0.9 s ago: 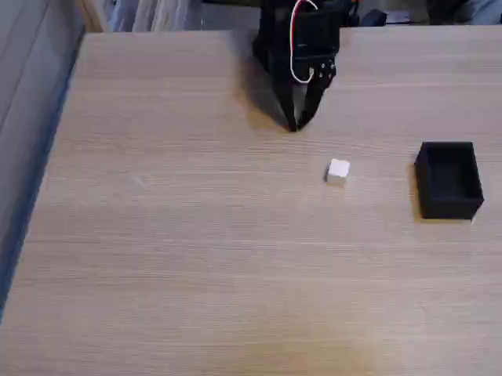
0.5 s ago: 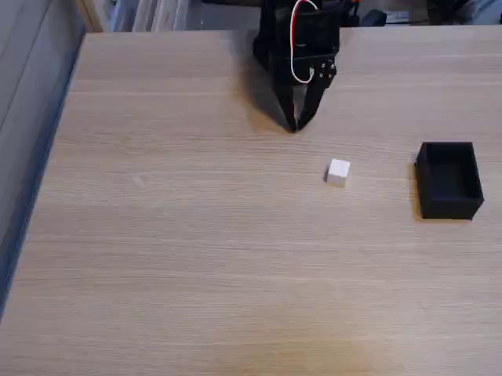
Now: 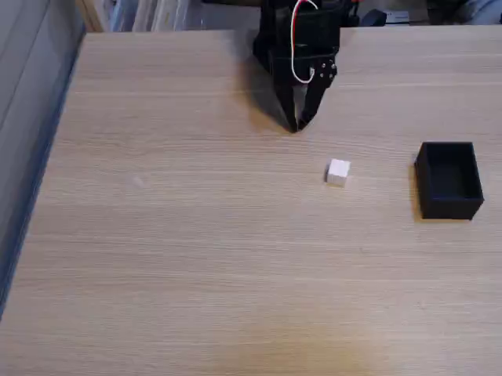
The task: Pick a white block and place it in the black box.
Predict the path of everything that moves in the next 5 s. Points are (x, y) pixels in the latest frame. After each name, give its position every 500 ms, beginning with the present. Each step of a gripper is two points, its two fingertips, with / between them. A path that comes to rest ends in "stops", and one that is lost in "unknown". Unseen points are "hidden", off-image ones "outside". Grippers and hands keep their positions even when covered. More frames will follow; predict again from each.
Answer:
white block: (338, 172) (338, 172) (338, 172) (338, 172) (338, 172) (338, 172) (338, 172) (338, 172) (329, 170) (341, 159) (370, 156)
gripper: (298, 128)/(298, 128) (297, 128)/(297, 128) (297, 129)/(297, 129) (302, 120)/(303, 120) (307, 116)/(339, 111) (320, 148)/(357, 148) (316, 164)/(352, 167) (316, 168)/(351, 172) (319, 168)/(334, 170) (321, 170)/(335, 170) (399, 126)/(414, 122)

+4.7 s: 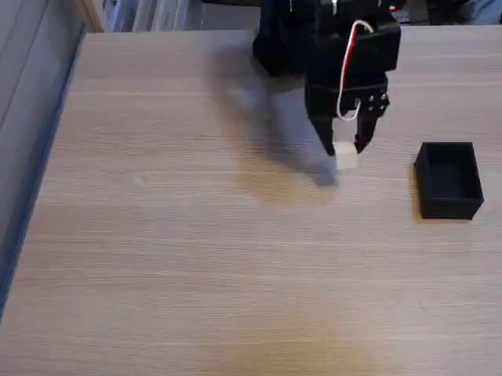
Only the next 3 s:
white block: (345, 155) (386, 157) (426, 158) (456, 163) (446, 174) stops
gripper: (334, 156)/(349, 155) (435, 113)/(449, 107) (456, 152)/(471, 147) (449, 164)/(471, 158) (419, 155)/(421, 155) (322, 139)/(322, 139) (291, 143)/(291, 143)

